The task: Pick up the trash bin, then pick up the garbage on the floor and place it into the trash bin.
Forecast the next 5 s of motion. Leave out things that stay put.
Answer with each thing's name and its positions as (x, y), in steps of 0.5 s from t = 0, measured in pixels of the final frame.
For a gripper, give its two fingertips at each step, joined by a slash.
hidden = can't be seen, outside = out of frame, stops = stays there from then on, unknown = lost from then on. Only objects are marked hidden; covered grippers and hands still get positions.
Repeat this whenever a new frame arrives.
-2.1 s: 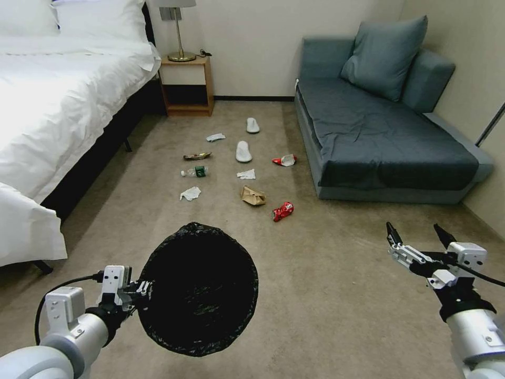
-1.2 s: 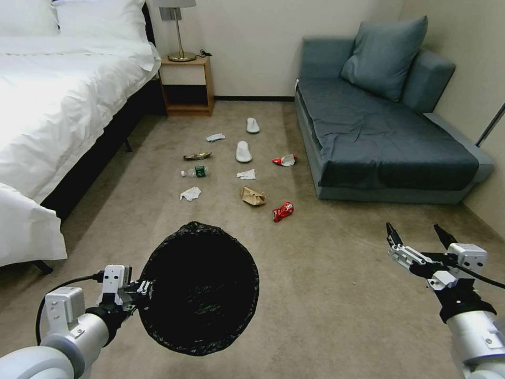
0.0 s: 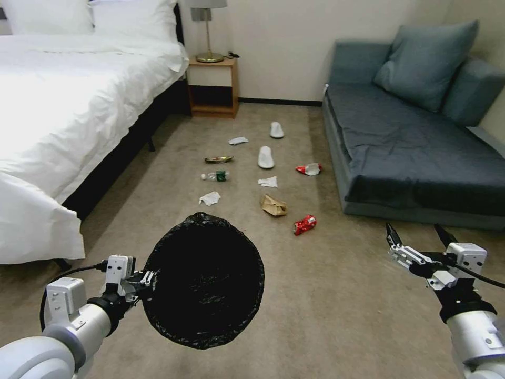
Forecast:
black-lined trash bin: (203, 280) (204, 276) (206, 274) (206, 272) (206, 269) (208, 263) (210, 256) stops
crushed red soda can: (305, 225) (312, 234) (317, 251) (323, 274) (329, 297) (333, 310) stops
crumpled brown paper bag: (274, 206) (279, 213) (282, 227) (286, 246) (289, 265) (291, 276) stops
robot's left gripper: (161, 264)/(163, 264) (163, 259)/(164, 259) (164, 257)/(166, 257) (165, 255)/(166, 255) (166, 251)/(167, 252) (163, 248)/(164, 249) (167, 238)/(169, 238) stops
robot's right gripper: (438, 227)/(389, 225) (436, 226)/(387, 225) (436, 227)/(387, 225) (437, 227)/(388, 226) (436, 229)/(387, 227) (424, 252)/(382, 245) (396, 277)/(362, 265) (375, 298)/(344, 284) (361, 308)/(333, 294) (350, 309)/(325, 293) (345, 307)/(322, 289)

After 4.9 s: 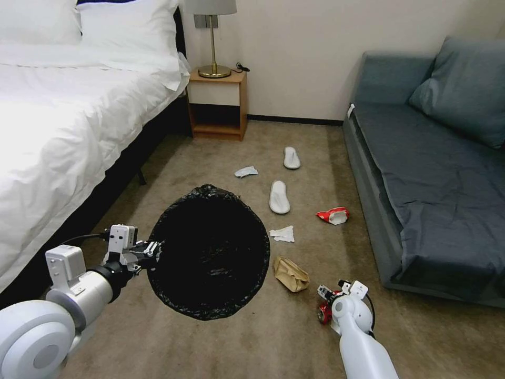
black-lined trash bin: (208, 253) (209, 253) (210, 253) (210, 253) (208, 254) (206, 265) (212, 280) (226, 291) (228, 286) (226, 276) (220, 268)
crushed red soda can: (333, 310) (333, 308) (332, 307) (335, 307) (349, 277) (361, 219) (332, 183) (269, 191) (220, 217) (200, 253) (229, 295)
robot's left gripper: (168, 235)/(169, 235) (168, 235)/(169, 235) (169, 235)/(170, 235) (169, 235)/(170, 235) (167, 235)/(168, 235) (166, 250)/(167, 250) (170, 254)/(171, 254) (191, 271)/(192, 271) (191, 269)/(192, 269) (189, 262)/(190, 262) (182, 253)/(183, 254)
robot's right gripper: (346, 306)/(322, 289) (346, 312)/(324, 293) (349, 314)/(328, 297) (345, 309)/(334, 300) (354, 282)/(348, 277) (380, 193)/(371, 191) (333, 158)/(324, 161) (261, 178)/(253, 184) (209, 196)/(201, 204) (207, 207)/(187, 229) (218, 186)/(185, 218)

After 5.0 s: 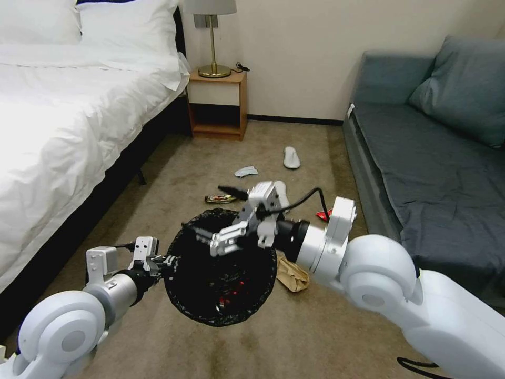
black-lined trash bin: (220, 268) (212, 259) (210, 255) (209, 251) (211, 252) (212, 253) (212, 253) (212, 253) (212, 253) (204, 246) (198, 239)
crushed red soda can: (229, 295) (223, 287) (219, 283) (217, 279) (220, 280) (222, 280) (222, 280) (223, 280) (223, 280) (216, 274) (210, 267)
crumpled brown paper bag: (291, 275) (291, 275) (291, 275) (291, 275) (291, 275) (291, 275) (291, 272) (291, 269) (290, 265) (307, 216) (308, 175)
robot's left gripper: (182, 253)/(183, 254) (173, 247)/(174, 247) (171, 242)/(172, 242) (169, 238)/(170, 238) (172, 239)/(173, 239) (173, 239)/(174, 239) (174, 239)/(175, 240) (173, 239)/(174, 239) (174, 239)/(175, 239) (169, 237)/(170, 237) (158, 230)/(159, 230)
robot's right gripper: (218, 186)/(185, 218) (297, 103)/(262, 112) (347, 155)/(319, 153) (337, 227)/(312, 228) (321, 254)/(298, 255) (307, 266)/(285, 268) (313, 274)/(291, 276) (304, 274)/(289, 276) (295, 267)/(292, 267) (306, 240)/(306, 240) (326, 170)/(325, 170)

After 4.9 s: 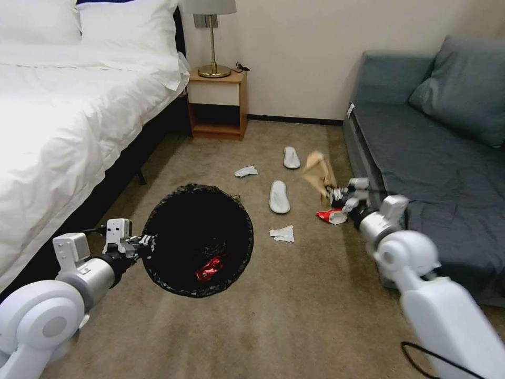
black-lined trash bin: (198, 241) (199, 231) (201, 222) (202, 221) (203, 222) (204, 223) (204, 224) (192, 222) (186, 220) (183, 217) (180, 212)
crushed red soda can: (210, 269) (212, 259) (214, 249) (217, 248) (221, 250) (224, 252) (224, 254) (211, 250) (205, 247) (202, 243) (199, 239)
crumpled brown paper bag: (320, 176) (263, 170) (206, 165) (198, 183) (202, 208) (206, 233) (206, 233) (194, 231) (187, 228) (184, 225) (181, 220)
robot's left gripper: (159, 233)/(160, 232) (162, 215)/(163, 215) (161, 208)/(162, 208) (163, 211)/(164, 211) (166, 215)/(167, 214) (166, 214)/(167, 214) (165, 217)/(166, 217) (157, 217)/(158, 217) (145, 215)/(146, 215) (136, 210)/(137, 210) (138, 208)/(139, 208)
robot's right gripper: (326, 184)/(325, 184) (285, 133)/(285, 133) (214, 160)/(214, 160) (206, 190)/(199, 195) (211, 179)/(186, 198) (222, 169)/(189, 192) (240, 135)/(206, 154) (330, 138)/(296, 147) (347, 198)/(310, 207) (347, 204)/(311, 212) (343, 206)/(307, 214)

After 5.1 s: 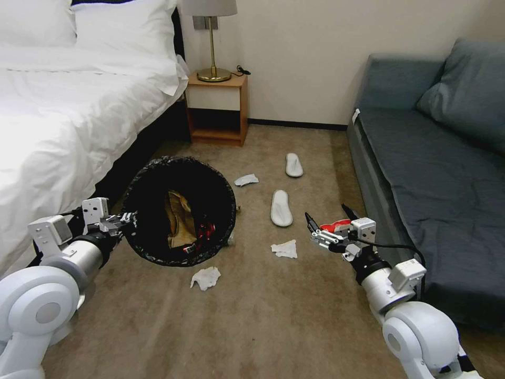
black-lined trash bin: (179, 212) (175, 210) (167, 212) (165, 212) (169, 211) (173, 212) (177, 213) (178, 214) (180, 214) (182, 214) (184, 215)
crumpled brown paper bag: (181, 220) (177, 219) (170, 222) (168, 222) (171, 220) (174, 220) (178, 220) (180, 222) (181, 221) stops
crumpled white tissue: (206, 278) (202, 304) (198, 334) (195, 348) stops
robot's left gripper: (137, 209)/(138, 209) (134, 208)/(136, 208) (126, 208)/(127, 207) (120, 215)/(121, 214) (128, 208)/(129, 208) (131, 206)/(132, 206) (135, 208)/(136, 207) (136, 209)/(137, 209) (139, 209)/(140, 209) stops
robot's right gripper: (343, 206)/(307, 215) (339, 209)/(304, 217) (338, 211)/(302, 220) (330, 213)/(297, 225) (298, 251)/(274, 273) (261, 273)/(245, 299) (243, 298)/(230, 327) (236, 305)/(232, 337) (228, 298)/(225, 328) (224, 297)/(220, 326) (217, 304)/(214, 334)

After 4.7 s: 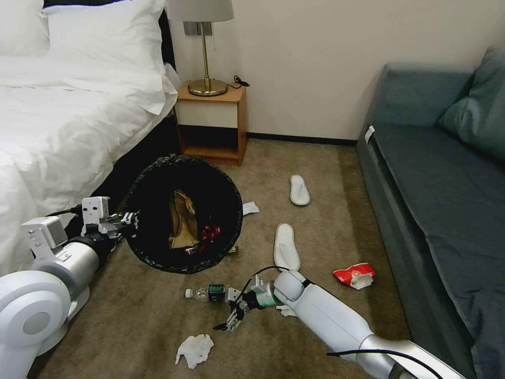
robot's right gripper: (219, 299)/(216, 328) (214, 307)/(212, 337) (207, 312)/(205, 342) (201, 321)/(201, 352) (196, 324)/(198, 356) (199, 321)/(200, 351) (205, 319)/(206, 349) (208, 315)/(209, 345) (210, 313)/(211, 342) (205, 321)/(207, 351) (203, 323)/(204, 353)

